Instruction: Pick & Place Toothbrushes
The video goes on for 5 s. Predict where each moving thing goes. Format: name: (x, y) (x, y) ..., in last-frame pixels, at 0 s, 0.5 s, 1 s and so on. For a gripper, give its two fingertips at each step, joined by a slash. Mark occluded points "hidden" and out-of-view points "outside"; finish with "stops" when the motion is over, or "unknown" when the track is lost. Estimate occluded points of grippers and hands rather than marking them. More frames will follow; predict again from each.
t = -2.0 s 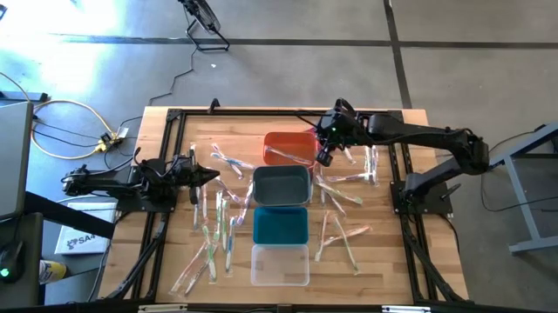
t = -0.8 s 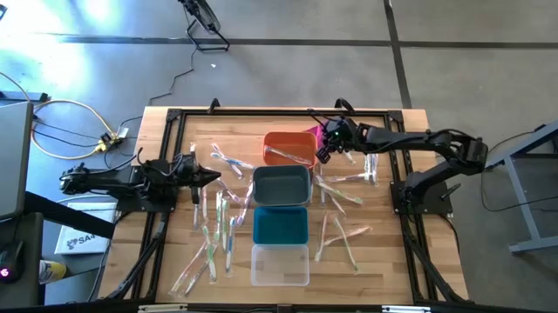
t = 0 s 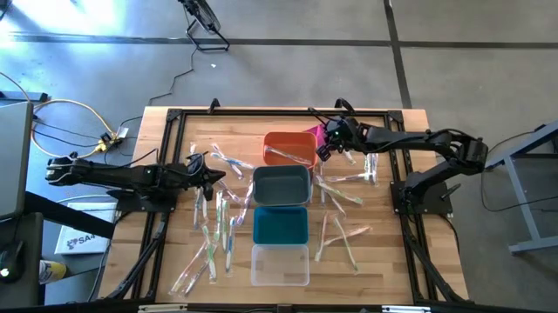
robot's left gripper: (226, 174)/(226, 174) (235, 177)/(235, 177) (239, 180)/(239, 180) (239, 180)/(239, 180) (239, 180)/(239, 180) (243, 181)/(243, 181) (244, 179)/(244, 179) (246, 179)/(246, 179) (247, 178)/(247, 178) (254, 180)/(254, 180) (256, 179)/(256, 179)
robot's right gripper: (324, 138)/(324, 138) (324, 138)/(324, 138) (323, 141)/(323, 141) (318, 141)/(318, 141) (313, 142)/(313, 142) (319, 137)/(320, 137) (321, 134)/(321, 134) (318, 135)/(318, 135) stops

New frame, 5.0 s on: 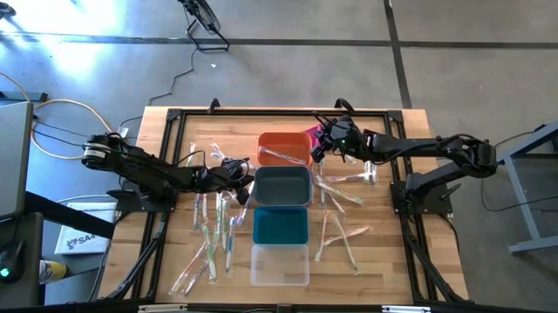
robot's left gripper: (256, 179)/(256, 179) (251, 179)/(251, 179) (241, 171)/(241, 171) (233, 167)/(233, 168) (218, 164)/(218, 164) (215, 167)/(215, 167) stops
robot's right gripper: (315, 132)/(315, 132) (317, 132)/(317, 132) (320, 133)/(320, 133) (335, 133)/(335, 133) (334, 135)/(334, 135) (324, 143)/(324, 143) (329, 133)/(329, 133) (336, 135)/(336, 135) (357, 141)/(357, 141) (361, 150)/(361, 150) (358, 152)/(364, 150)

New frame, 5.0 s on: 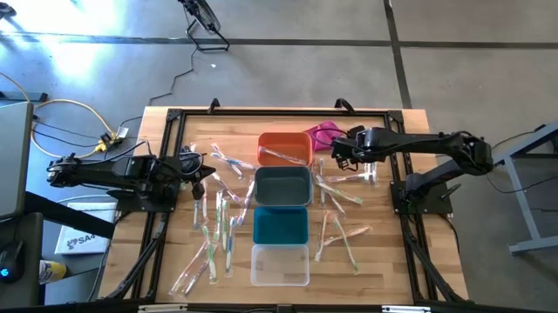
wrapped green toothbrush: (368, 162) (368, 162) (368, 162) (368, 162) (368, 162) (371, 162) (370, 162) (369, 160) (367, 153) (350, 132) (334, 127)
robot's right gripper: (358, 152)/(364, 150) (370, 163)/(376, 163) (367, 165)/(372, 164) (369, 166)/(373, 165) (366, 167)/(371, 167) (368, 169)/(373, 169) (370, 169)/(371, 169) (371, 169)/(371, 169) (368, 162)/(368, 162) (353, 146)/(353, 146) (334, 135)/(335, 134)

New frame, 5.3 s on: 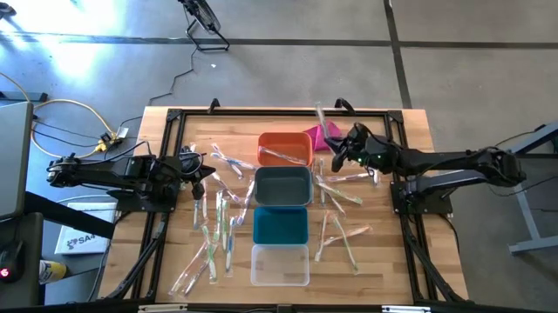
wrapped green toothbrush: (324, 127) (320, 130) (308, 138) (296, 149) (284, 163) (279, 172) (280, 178) (280, 184) (280, 186) (281, 187) (282, 190)
robot's right gripper: (325, 139)/(326, 139) (321, 141)/(321, 141) (316, 145)/(316, 144) (297, 153)/(297, 152) (287, 165)/(287, 165) (288, 178)/(288, 178) (289, 185)/(289, 185) (290, 188)/(290, 188) (291, 191)/(291, 190) (290, 192)/(291, 187) (290, 185)/(291, 181)

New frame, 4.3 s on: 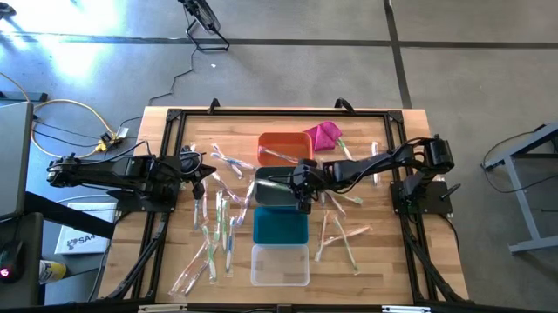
robot's right gripper: (290, 192)/(291, 188) (290, 190)/(290, 184) (292, 179)/(292, 177) (297, 176)/(297, 175) (301, 178)/(301, 176) (321, 173)/(321, 172) (335, 172)/(335, 171) (344, 174)/(345, 173) (345, 174)/(346, 171) (344, 175)/(347, 164) (352, 181)/(355, 169)

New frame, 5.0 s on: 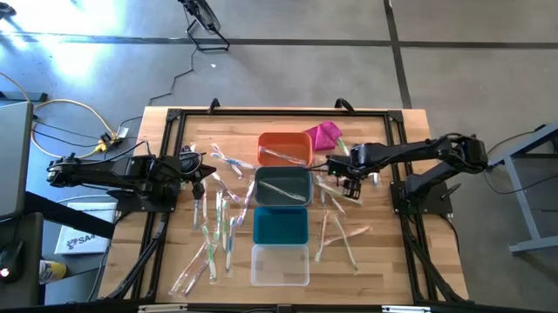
wrapped pinkish toothbrush: (348, 177) (348, 177) (348, 177) (348, 177) (348, 177) (349, 179) (350, 179) (348, 173) (340, 153) (322, 134) (302, 136)
wrapped blue toothbrush: (375, 164) (375, 164) (375, 164) (375, 164) (375, 164) (374, 172) (374, 179) stops
robot's right gripper: (352, 181)/(355, 169) (352, 180)/(356, 169) (354, 181)/(357, 170) (352, 182)/(354, 172) (351, 180)/(353, 175) (349, 180)/(349, 179) (349, 179)/(349, 179) (344, 172)/(344, 172) (340, 150)/(340, 150) (324, 134)/(324, 134) (302, 141)/(302, 141)

